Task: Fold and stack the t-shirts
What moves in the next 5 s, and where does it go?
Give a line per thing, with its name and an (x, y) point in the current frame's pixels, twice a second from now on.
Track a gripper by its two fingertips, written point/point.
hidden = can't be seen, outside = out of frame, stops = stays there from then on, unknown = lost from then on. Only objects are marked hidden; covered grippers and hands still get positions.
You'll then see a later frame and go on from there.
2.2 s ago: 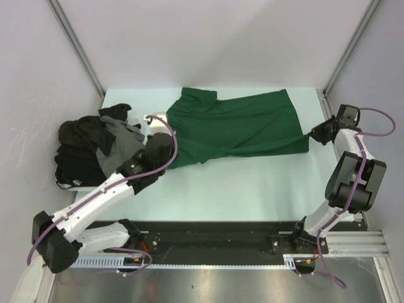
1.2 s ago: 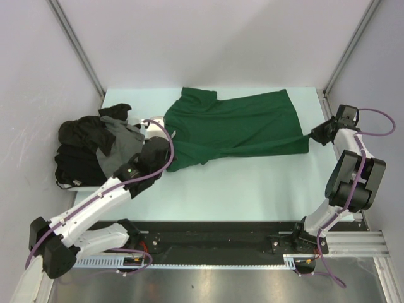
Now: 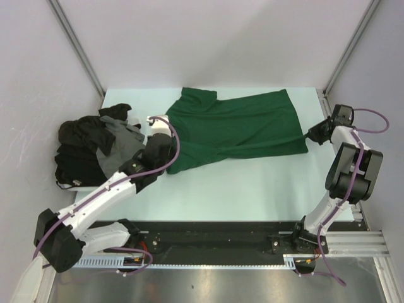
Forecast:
robot's left gripper: (169, 143)/(169, 143) (171, 136)/(171, 136) (174, 129)/(174, 129) (176, 119)/(176, 119) (178, 116)/(178, 116) (179, 112)/(179, 112) (179, 111)/(179, 111) (179, 106)/(179, 106) (172, 104)/(185, 107) (166, 102)/(187, 96) (166, 158)/(181, 148)
robot's right gripper: (307, 135)/(307, 135) (304, 133)/(304, 133) (303, 128)/(303, 128) (302, 130)/(302, 130) (302, 127)/(302, 127) (300, 130)/(300, 130) (300, 129)/(300, 129) (299, 127)/(299, 127) (293, 118)/(298, 128) (283, 101)/(295, 115) (215, 151)/(231, 158)

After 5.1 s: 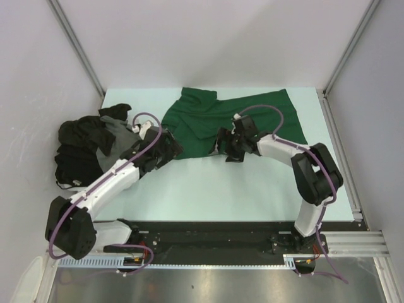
robot's left gripper: (166, 159)/(181, 148) (171, 162)/(184, 150) (175, 155)/(188, 143) (188, 146)/(199, 133) (195, 136)/(204, 126) (196, 139)/(203, 130) (201, 134)/(204, 130) (203, 130)/(203, 130) (207, 114)/(207, 114) (206, 111)/(211, 108) (194, 123)/(205, 113)
robot's right gripper: (210, 153)/(226, 160) (218, 145)/(234, 153) (259, 131)/(273, 143) (255, 116)/(267, 128) (262, 112)/(273, 125) (264, 111)/(276, 125) (265, 112)/(277, 126) (267, 113)/(279, 127) stops

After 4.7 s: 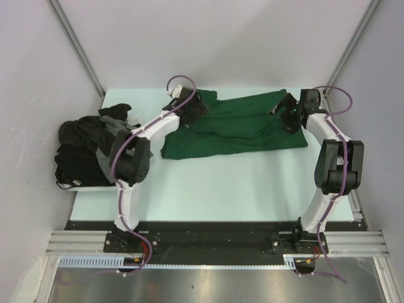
robot's left gripper: (195, 120)/(207, 111) (198, 132)/(207, 121) (205, 127)/(205, 127) (216, 108)/(216, 108) (202, 119)/(219, 111) (173, 140)/(188, 129) (164, 161)/(176, 152) (165, 152)/(165, 152) (160, 153)/(160, 153) (161, 153)/(161, 153) (159, 162)/(159, 162)
robot's right gripper: (268, 114)/(281, 127) (268, 115)/(280, 128) (271, 116)/(283, 130) (272, 116)/(285, 130) (272, 118)/(284, 131) (276, 137)/(289, 150) (281, 142)/(295, 155) (285, 141)/(299, 155) (289, 141)/(301, 154) (293, 146)/(297, 151) (299, 157)/(299, 157)

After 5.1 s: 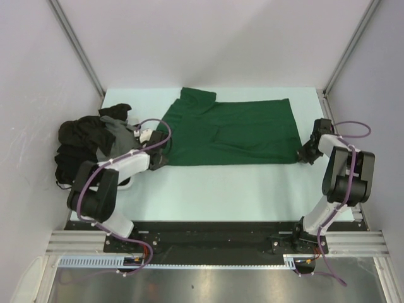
green t-shirt: (228, 132) (228, 148) (227, 156) (228, 160) stops
robot's left gripper: (158, 164)/(158, 164) (156, 183)/(156, 183) (153, 198)/(153, 198) (154, 202)/(154, 202) (144, 203)/(159, 194) (158, 144)/(180, 134) (177, 111)/(195, 106) (176, 107)/(190, 100) (181, 110)/(190, 102) (187, 107)/(189, 105) (187, 106)/(188, 105)
robot's right gripper: (299, 161)/(299, 161) (305, 184)/(305, 184) (307, 191)/(307, 191) (309, 194)/(309, 194) (305, 182)/(314, 200) (306, 118)/(322, 135) (290, 118)/(306, 130) (291, 114)/(306, 125) (292, 114)/(306, 125) (292, 112)/(307, 123) (289, 115)/(304, 126)

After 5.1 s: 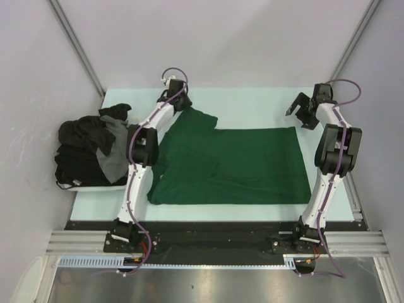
robot's left gripper: (186, 106)/(190, 104) (179, 103)/(192, 102) (179, 112)/(191, 112) (175, 110)/(190, 109) (148, 146)/(162, 135) (148, 209)/(158, 197) (146, 207)/(154, 197) (150, 197)/(151, 197) (147, 202)/(147, 202) (149, 211)/(149, 211) (144, 216)/(149, 211)
robot's right gripper: (287, 115)/(302, 126) (288, 115)/(302, 126) (287, 115)/(302, 126) (286, 117)/(301, 128) (286, 146)/(301, 162) (286, 174)/(299, 192) (294, 182)/(304, 201) (297, 195)/(304, 209) (303, 208)/(303, 208) (309, 207)/(309, 207) (303, 188)/(307, 197)

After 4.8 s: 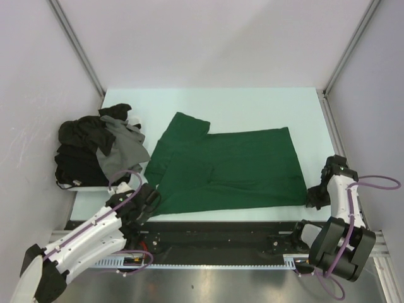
robot's left gripper: (148, 215)/(148, 215) (139, 212)/(155, 195) (134, 195)/(151, 177) (129, 192)/(147, 175) (130, 190)/(148, 174) (147, 166)/(167, 154) (167, 120)/(185, 115) (173, 106)/(189, 102) (169, 115)/(183, 109) (173, 117)/(183, 114) (178, 114)/(178, 114)
robot's right gripper: (308, 206)/(308, 206) (289, 161)/(301, 177) (281, 178)/(293, 196) (295, 182)/(302, 203) (296, 186)/(304, 207) (288, 177)/(301, 196) (282, 120)/(298, 132) (277, 121)/(291, 131) (279, 120)/(294, 130) stops

